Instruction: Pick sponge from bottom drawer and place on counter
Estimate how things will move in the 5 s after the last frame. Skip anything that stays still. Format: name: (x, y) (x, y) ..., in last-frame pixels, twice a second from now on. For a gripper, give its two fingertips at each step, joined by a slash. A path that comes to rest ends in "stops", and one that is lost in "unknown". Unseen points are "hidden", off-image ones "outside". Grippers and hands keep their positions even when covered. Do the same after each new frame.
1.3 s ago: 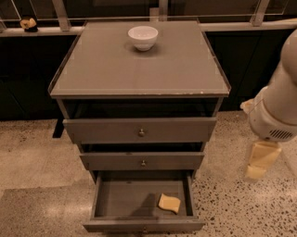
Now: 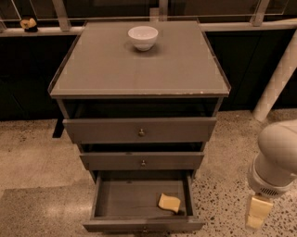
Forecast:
robot gripper: (252, 228)/(253, 170) (250, 235)/(245, 198) (243, 235)/(233, 214) (229, 235)/(219, 214) (227, 235)/(217, 212) (224, 235)/(213, 209) (213, 235)/(202, 201) (202, 235)/(190, 193) (195, 233)/(184, 187) (189, 228)/(180, 183) (184, 222)/(175, 179)

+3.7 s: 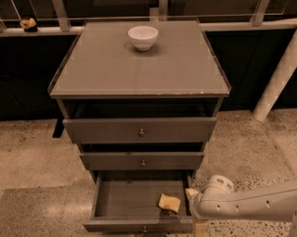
robot gripper: (198, 235)/(187, 190) (193, 231)/(182, 186) (187, 226)/(178, 182) (185, 221)/(179, 178) (187, 219)/(183, 176) (181, 218)/(178, 177) (177, 216)/(176, 176) (172, 217)/(173, 179) (171, 217)/(173, 180) (168, 212)/(169, 175) (168, 208)/(170, 174)

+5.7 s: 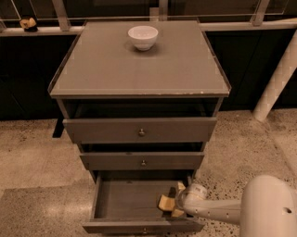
yellow sponge: (169, 205) (169, 205) (169, 204) (169, 202) (169, 201) (169, 201) (169, 201) (169, 201) (169, 200) (170, 198) (169, 195)
robot gripper: (174, 216)/(179, 184) (172, 215)/(177, 186) (171, 213)/(175, 189) (171, 209)/(173, 195) (171, 207)/(173, 197) (171, 207)/(173, 197) (171, 207)/(173, 197) (170, 206)/(172, 196) (171, 204)/(173, 196) (173, 198)/(173, 194) (174, 192)/(173, 192)

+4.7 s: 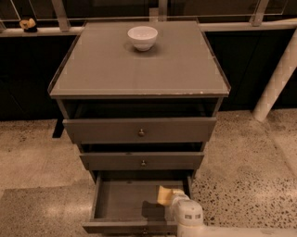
yellow sponge: (170, 197) (169, 194) (169, 191) (169, 187) (170, 177) (170, 170) (180, 159) (199, 140) (208, 129) (221, 119) (259, 93)
robot gripper: (174, 195)/(174, 193) (174, 190)/(173, 191) (174, 186)/(173, 189) (174, 181)/(173, 184) (174, 171)/(173, 175) (174, 164)/(173, 168) (184, 153)/(182, 157) (202, 133)/(200, 138) (211, 122)/(209, 127) (224, 112)/(222, 117) (263, 85)/(260, 91)

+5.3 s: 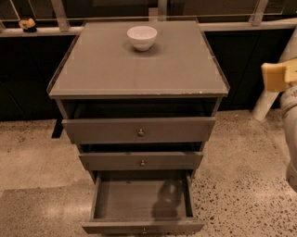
yellow sponge: (284, 75) (284, 74) (289, 64) (294, 54) (294, 54) (292, 41) (291, 28) (291, 22) (286, 18) (262, 30) (243, 42)
robot gripper: (289, 67)/(285, 74) (288, 65)/(285, 72) (292, 55)/(291, 62) (295, 45)/(295, 53) (295, 44)/(295, 52) (295, 31)/(295, 39) (295, 17)/(295, 25) (295, 11)/(295, 19) (289, 8)/(287, 17) (264, 21)/(263, 30) (246, 35)/(245, 44)

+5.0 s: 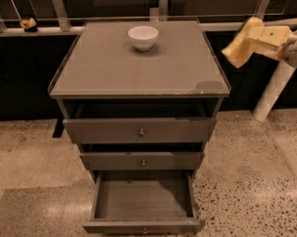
yellow sponge: (243, 42) (232, 46) (226, 47) (227, 44) (215, 47) (202, 52) (197, 59) (196, 62) (194, 66) (191, 68) (188, 71)
robot gripper: (246, 35)/(245, 44) (235, 38)/(234, 47) (228, 38)/(228, 47) (229, 34)/(229, 44) (217, 37)/(217, 47) (204, 42)/(204, 52) (198, 49)/(200, 58) (195, 53)/(197, 62) (192, 56)/(195, 65) (189, 58)/(192, 67) (187, 61)/(189, 70)

